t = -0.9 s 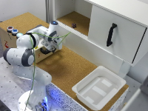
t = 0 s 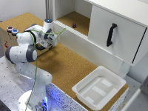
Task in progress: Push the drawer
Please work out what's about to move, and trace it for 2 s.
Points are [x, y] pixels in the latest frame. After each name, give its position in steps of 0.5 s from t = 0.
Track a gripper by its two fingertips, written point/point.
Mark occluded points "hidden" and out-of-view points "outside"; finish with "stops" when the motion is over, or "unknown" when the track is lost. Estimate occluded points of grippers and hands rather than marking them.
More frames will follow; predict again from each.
wooden drawer with black handle: [42, 46] [40, 44] [38, 43] stops
gripper: [49, 44]/[48, 43] [45, 41]/[43, 40] [43, 39]/[41, 38] [46, 36]/[40, 32] [47, 31]/[40, 27]

